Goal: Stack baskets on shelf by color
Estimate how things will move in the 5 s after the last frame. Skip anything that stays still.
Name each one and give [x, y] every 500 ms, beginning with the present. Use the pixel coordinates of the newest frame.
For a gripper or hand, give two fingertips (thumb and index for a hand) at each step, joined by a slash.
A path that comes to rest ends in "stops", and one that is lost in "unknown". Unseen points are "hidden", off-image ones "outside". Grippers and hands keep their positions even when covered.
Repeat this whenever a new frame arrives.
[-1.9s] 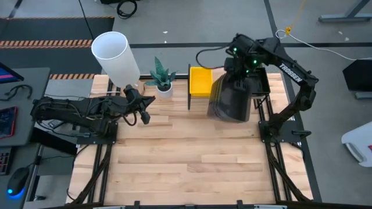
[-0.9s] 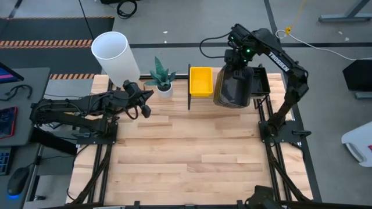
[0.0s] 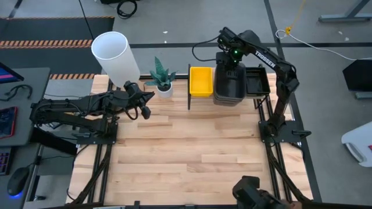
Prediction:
hand on the right: [266, 199]/[261, 190] [260, 193]/[260, 184] [257, 190]/[259, 180] [261, 192]/[264, 183] outside outside outside outside outside outside outside
robot's left gripper: [154, 93]/[155, 94] [155, 94]/[155, 94] [155, 94]/[155, 94] [154, 95]/[155, 96] [154, 101]/[154, 102] [149, 103]/[149, 103] [144, 105]/[144, 105] stops
robot's right gripper: [226, 72]/[226, 71] [224, 69]/[224, 65] [223, 65]/[223, 60] [223, 64]/[224, 59] [224, 56]/[226, 50] [219, 58]/[221, 53] [203, 85]/[204, 80] [200, 102]/[199, 98] [221, 104]/[219, 101] [230, 107]/[228, 105] [231, 117]/[230, 116]

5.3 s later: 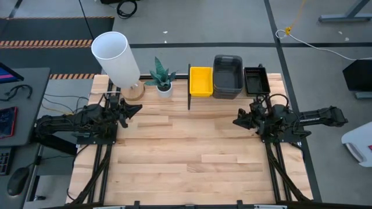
hand on the left: outside outside outside outside outside outside outside [4, 190]/[15, 178] [6, 182]/[16, 169] stops

